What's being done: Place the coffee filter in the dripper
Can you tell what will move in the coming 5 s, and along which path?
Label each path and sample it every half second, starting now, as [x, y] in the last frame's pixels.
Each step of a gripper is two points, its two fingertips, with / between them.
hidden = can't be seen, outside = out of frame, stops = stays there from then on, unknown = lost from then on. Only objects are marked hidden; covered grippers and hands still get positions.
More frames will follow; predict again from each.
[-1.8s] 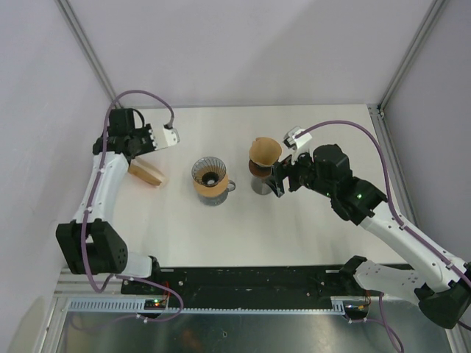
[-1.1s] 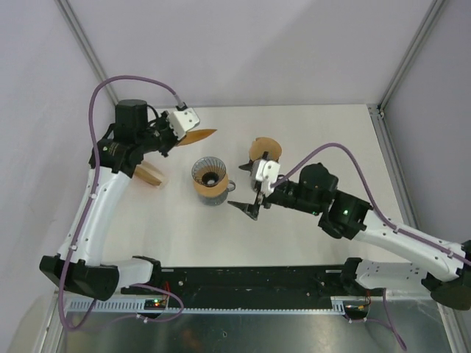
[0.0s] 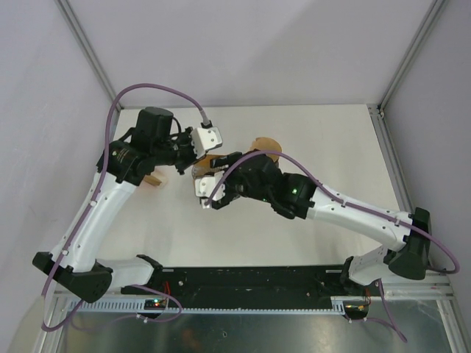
brown paper coffee filter: [211, 160] [210, 165] [210, 171] [209, 169] [209, 168] [211, 166] [211, 165] [206, 167] stops
robot's left gripper: [205, 157]/[205, 157] [206, 157]/[206, 157] [210, 156]/[213, 167] [212, 156]/[212, 156] [209, 149]/[209, 149] [207, 146]/[207, 146] [205, 147]/[205, 147] [201, 148]/[201, 148] [201, 154]/[201, 154] [200, 159]/[204, 163] [194, 151]/[208, 165]
robot's right gripper: [216, 182]/[215, 158] [218, 169]/[218, 168] [217, 170]/[217, 170] [216, 175]/[216, 175] [212, 181]/[212, 181] [212, 183]/[211, 180] [218, 188]/[218, 170] [223, 180]/[226, 160] [217, 161]/[231, 145] [214, 162]/[229, 150] [209, 162]/[218, 155]

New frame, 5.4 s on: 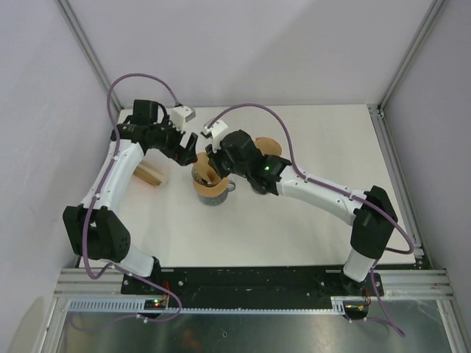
robot's left gripper: [180, 146]/[197, 159] [166, 151]/[185, 163] [159, 160]/[179, 170] [165, 156]/[184, 166] [171, 152]/[188, 161] [179, 154]/[186, 158] [186, 158]/[194, 163] [188, 164]/[196, 169] [189, 165]/[197, 170] [184, 160]/[197, 169] [182, 157]/[197, 168]
robot's right gripper: [210, 162]/[211, 161] [204, 169]/[204, 169] [202, 173]/[202, 173] [205, 172]/[205, 172] [201, 172]/[205, 168] [203, 161]/[211, 154] [219, 169]/[228, 162] [215, 169]/[223, 162] [214, 170]/[223, 163] [215, 170]/[225, 162] [211, 164]/[222, 156]

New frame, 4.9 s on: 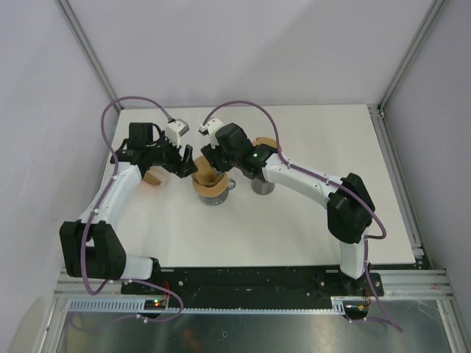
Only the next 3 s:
robot's left gripper: [183, 159]/[197, 168] [180, 150]/[197, 163] [169, 142]/[189, 154] [147, 143]/[171, 148] [147, 158]/[171, 160] [146, 164]/[169, 164] [148, 166]/[171, 166]
robot's right gripper: [212, 165]/[222, 156] [208, 160]/[220, 150] [216, 143]/[231, 131] [303, 125]/[325, 122] [337, 157]/[357, 162] [330, 170]/[350, 173] [329, 170]/[349, 173]

